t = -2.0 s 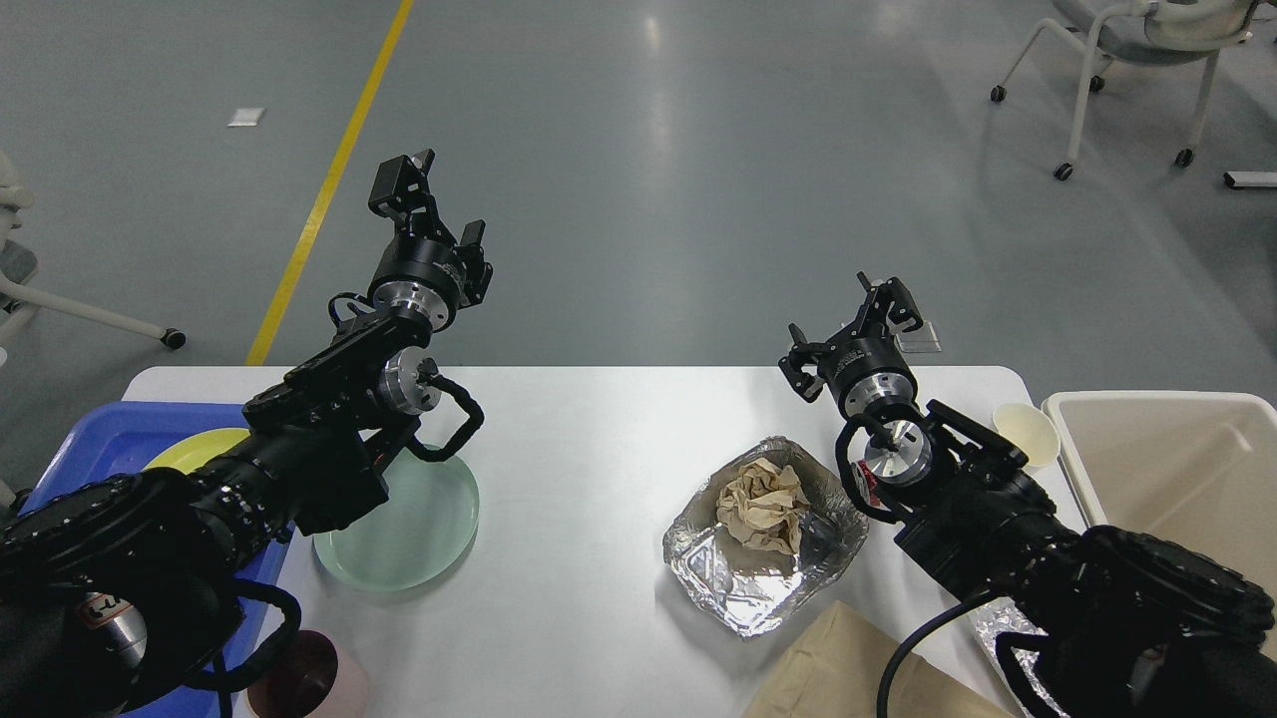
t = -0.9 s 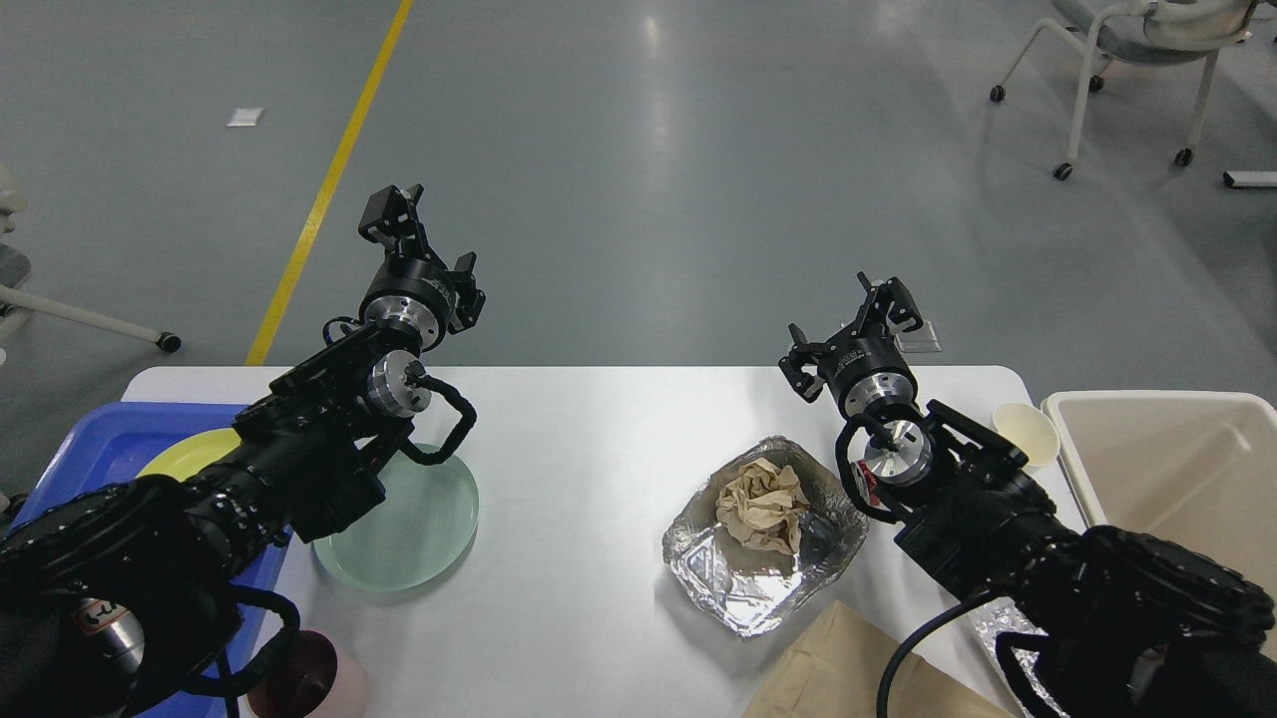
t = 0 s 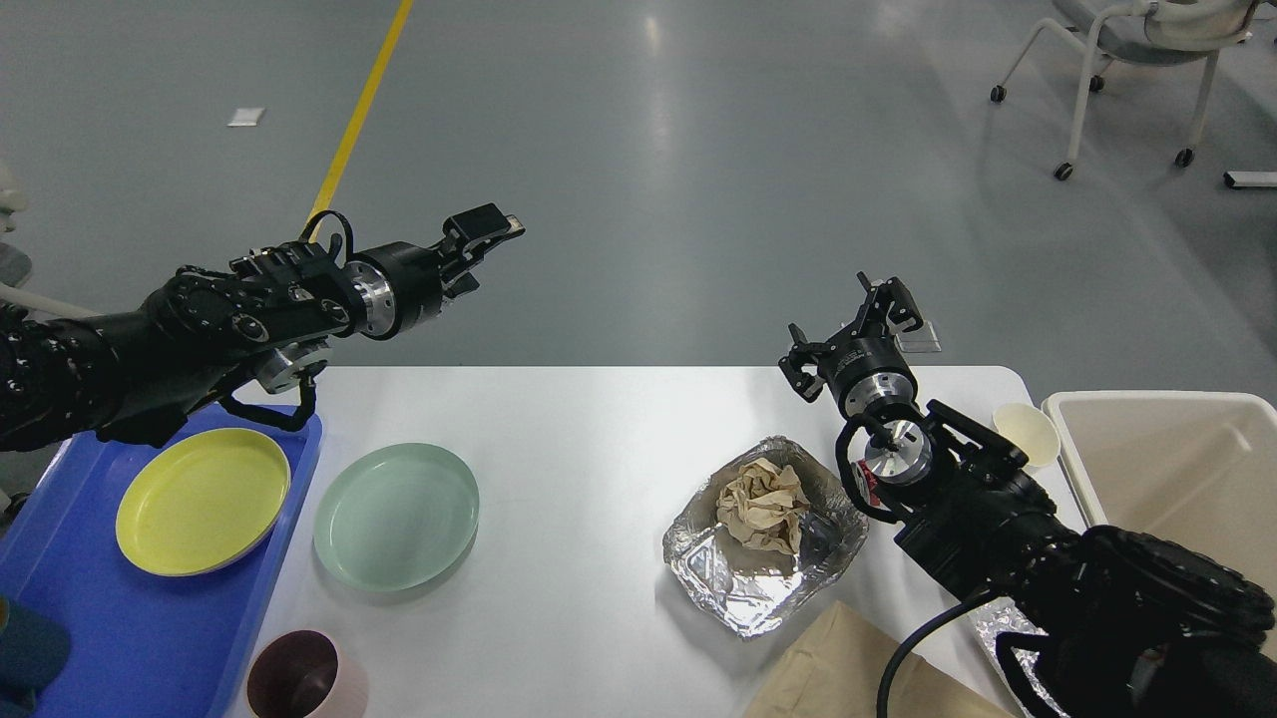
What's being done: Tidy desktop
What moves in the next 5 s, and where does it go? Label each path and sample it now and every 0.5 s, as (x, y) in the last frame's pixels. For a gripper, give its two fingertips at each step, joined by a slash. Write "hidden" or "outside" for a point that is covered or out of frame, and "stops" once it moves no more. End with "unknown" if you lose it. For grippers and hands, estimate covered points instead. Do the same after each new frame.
pink mug: (307, 684) (307, 684) (307, 684) (307, 684) (307, 684) (307, 684) (306, 687) (279, 641) (217, 566) (157, 491) (143, 472)
robot's left gripper: (518, 223)/(476, 274) (490, 306)/(422, 327) (373, 510)/(291, 492) (207, 661)/(133, 614) (286, 689)/(228, 642) (294, 677)/(269, 656) (275, 659)/(275, 659) (301, 640)/(301, 640) (255, 558)/(255, 558) (122, 474)/(122, 474) (102, 436)/(102, 436)

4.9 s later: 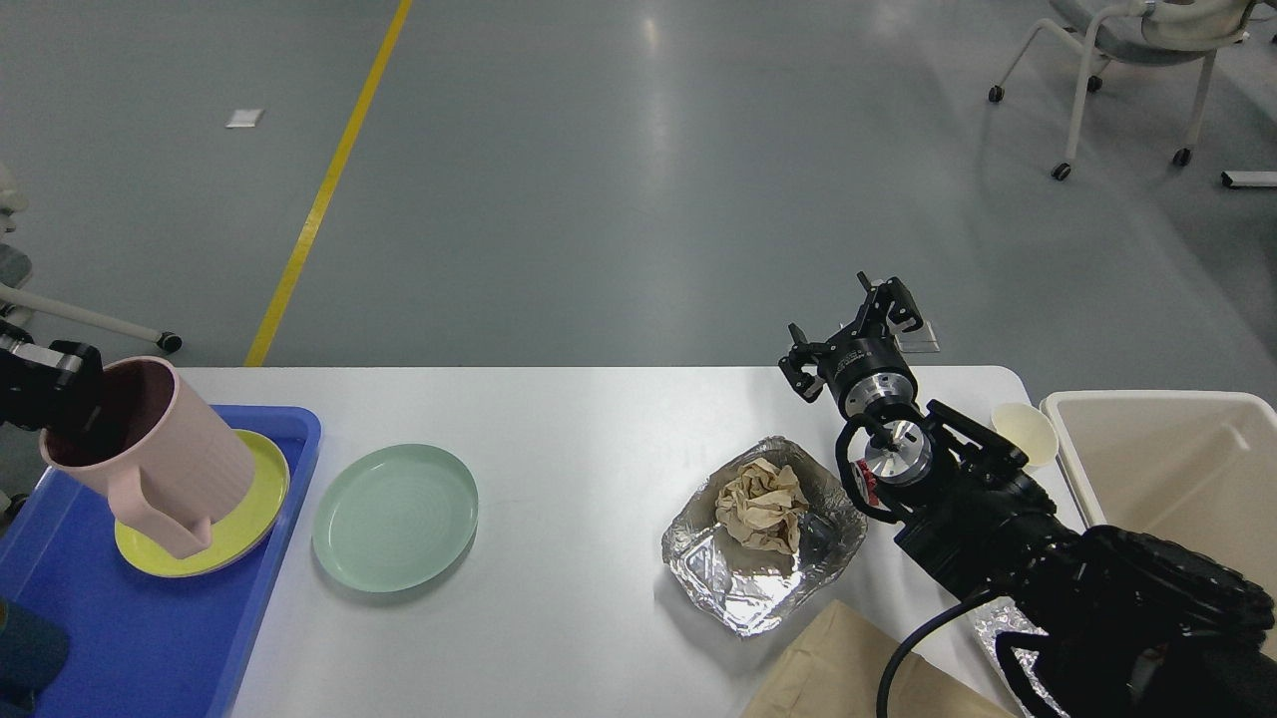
pink mug: (150, 453) (118, 550) (119, 631) (124, 647) stops
robot's left gripper: (118, 430)/(118, 430) (71, 503)/(71, 503) (84, 614)/(82, 613) (117, 634)/(64, 625) (131, 564)/(47, 562) (256, 430)/(171, 445) (445, 368)/(372, 387) (437, 319)/(387, 357) (412, 371)/(376, 423) (429, 466)/(399, 520) (357, 537)/(314, 597)

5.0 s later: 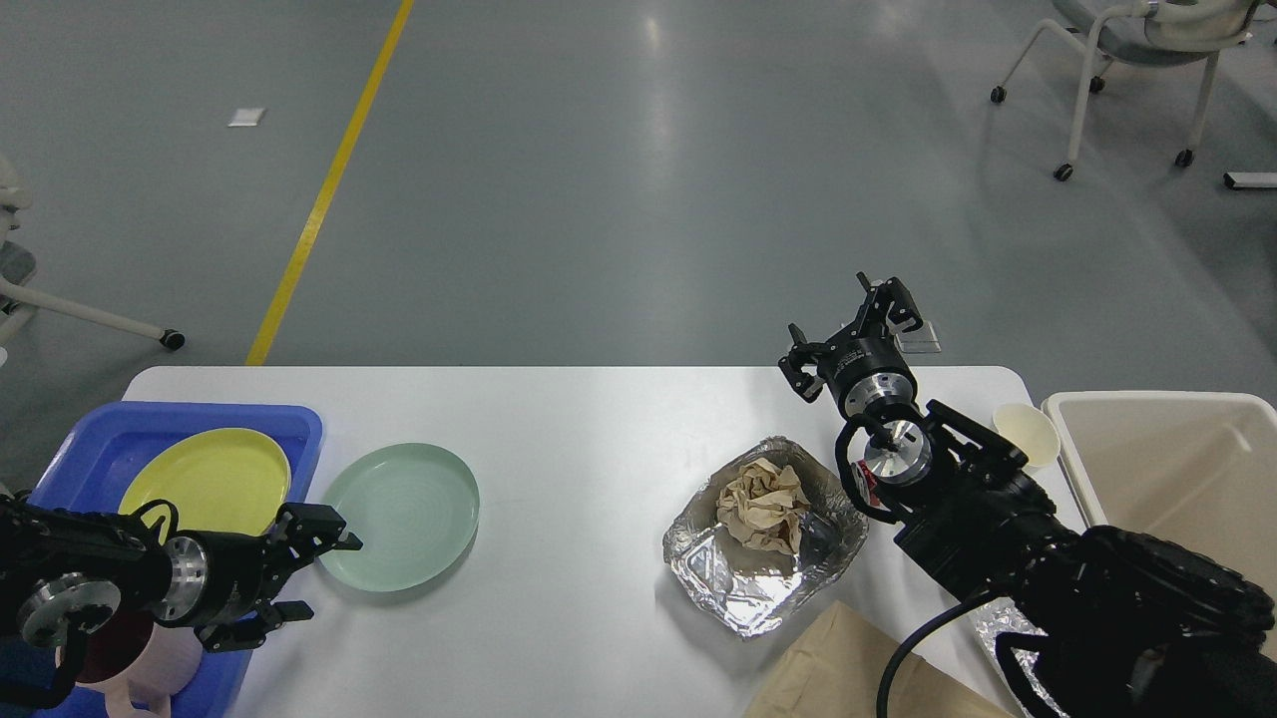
pale green plate: (397, 517) (397, 517) (399, 517) (401, 517) (399, 517) (402, 517) (444, 529) (381, 509) (221, 411) (75, 337) (40, 393)
robot's left gripper: (354, 542)/(310, 602) (327, 524)/(276, 585) (368, 521)/(320, 574) (334, 553)/(306, 582) (342, 558)/(323, 579) (346, 576)/(345, 576) (373, 583)/(373, 583) (336, 574)/(336, 574) (126, 496)/(126, 496) outside outside

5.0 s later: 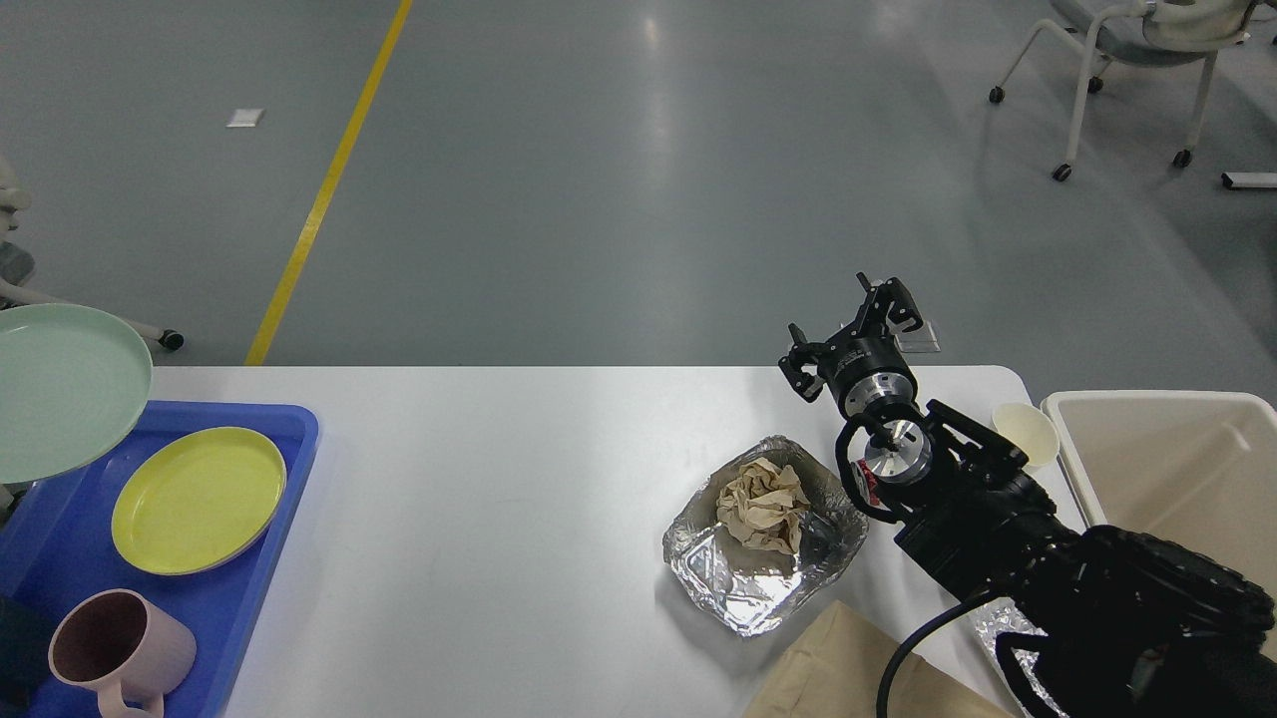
pale green plate: (40, 393) (65, 404) (102, 368) (138, 355) (199, 385) (204, 432) (165, 455) (144, 475) (163, 485) stops
robot's left gripper: outside outside (16, 448)/(15, 450) (91, 417)/(90, 420) (145, 436)/(144, 439) (166, 510)/(165, 513) (110, 545)/(108, 549) (65, 528)/(58, 540) (90, 524)/(82, 537) (48, 507)/(33, 531) (81, 504)/(65, 526)

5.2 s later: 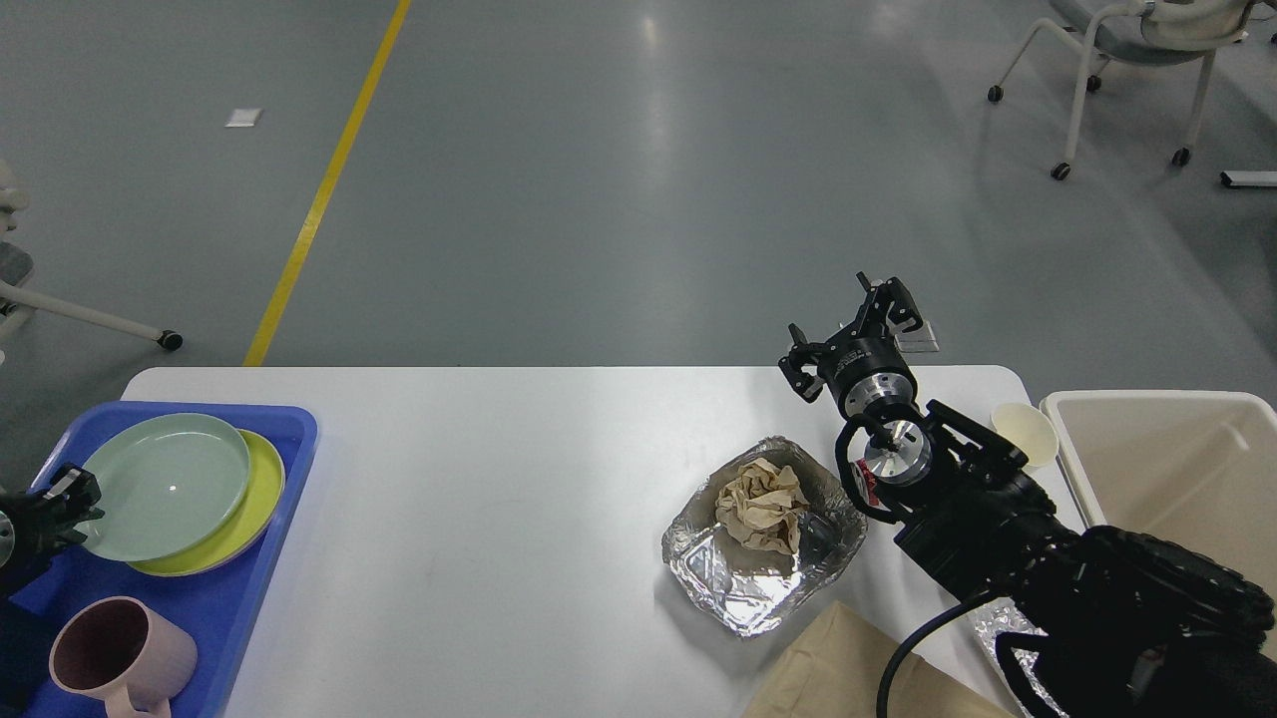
pale green plate: (162, 487) (156, 491) (158, 491) (171, 493) (187, 496) (198, 499) stops
robot's left gripper: (84, 510)/(68, 532) (70, 508)/(52, 529) (60, 512)/(42, 533) (94, 505)/(76, 526) (116, 507)/(98, 528) (70, 369)/(37, 409) (100, 202)/(64, 260) (214, 117)/(166, 190) (293, 50)/(256, 128) (247, 27)/(274, 117) (248, 74)/(297, 154)

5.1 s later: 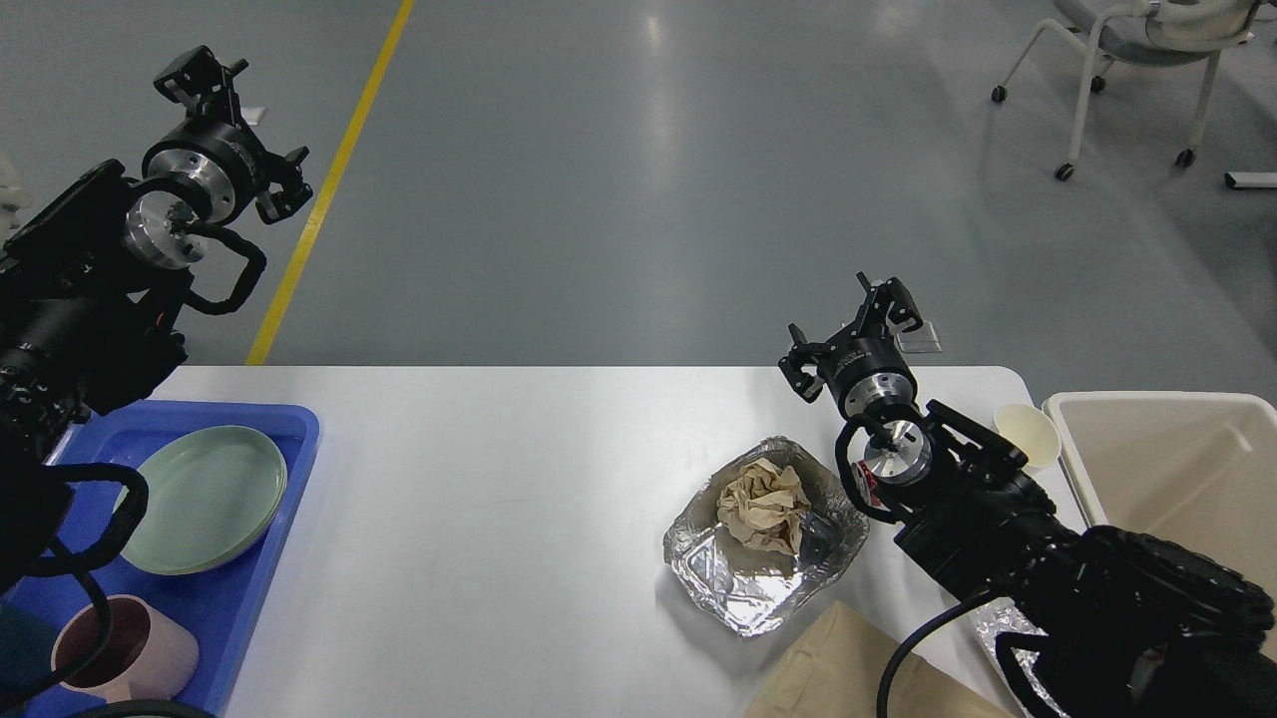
robot's left gripper: (243, 71)/(296, 150) (296, 90)/(346, 167) (318, 94)/(371, 169) (289, 144)/(362, 199) (296, 211)/(368, 258) (279, 242)/(357, 277) (296, 244)/(371, 281) stops
robot's right gripper: (853, 272)/(792, 320) (853, 272)/(792, 320) (853, 272)/(792, 320) (853, 272)/(792, 320) (853, 272)/(792, 320) (853, 272)/(792, 320) (853, 272)/(792, 320) (853, 272)/(792, 320) (849, 273)/(789, 321) (804, 236)/(754, 296) (853, 42)/(837, 130)

